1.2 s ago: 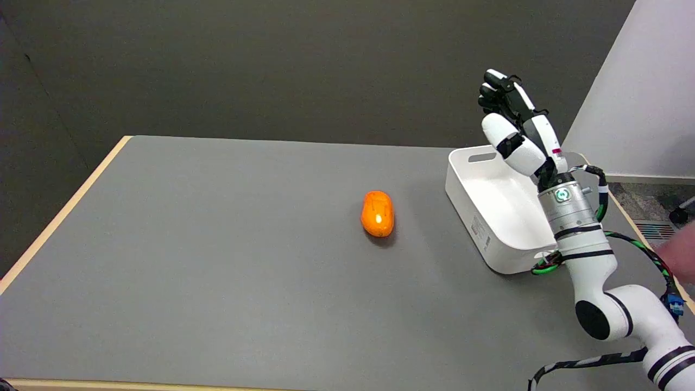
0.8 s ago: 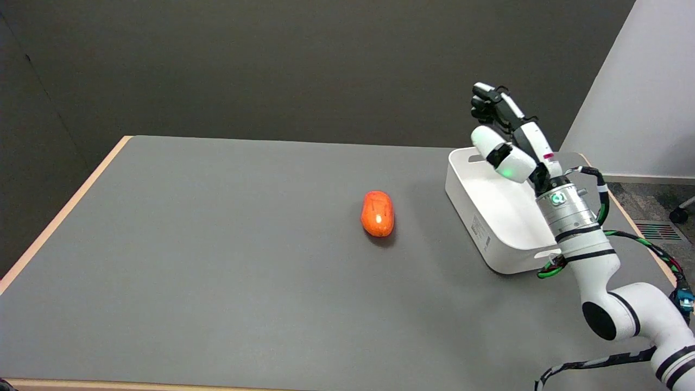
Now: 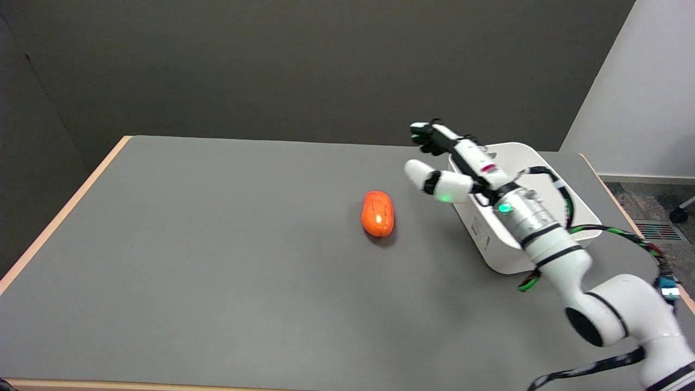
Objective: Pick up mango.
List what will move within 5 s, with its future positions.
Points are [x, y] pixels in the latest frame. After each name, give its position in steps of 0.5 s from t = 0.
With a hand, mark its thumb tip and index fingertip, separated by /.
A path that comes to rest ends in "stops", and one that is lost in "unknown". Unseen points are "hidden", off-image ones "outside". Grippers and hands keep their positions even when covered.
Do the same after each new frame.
orange mango: [378, 214] [378, 214] [378, 214] [378, 214] [378, 214] hidden hidden [378, 214] [377, 213] [372, 213] [358, 200]
white five-fingered robot hand: [409, 166]/[413, 131] [325, 188]/[336, 143] [330, 190]/[363, 141] [358, 182]/[413, 126] [361, 190]/[427, 144] [334, 199]/[399, 163] [334, 202]/[395, 174] [351, 203]/[410, 180] [351, 207]/[406, 185] [349, 217]/[396, 191] [341, 214]/[379, 176]

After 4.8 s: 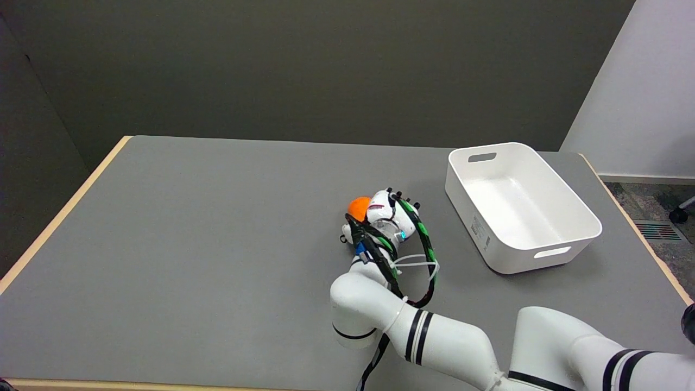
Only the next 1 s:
orange mango: [366, 214] [346, 180] [370, 135]
white five-fingered robot hand: [350, 225]/[388, 191] [329, 198]/[365, 154] [350, 154]/[393, 108]

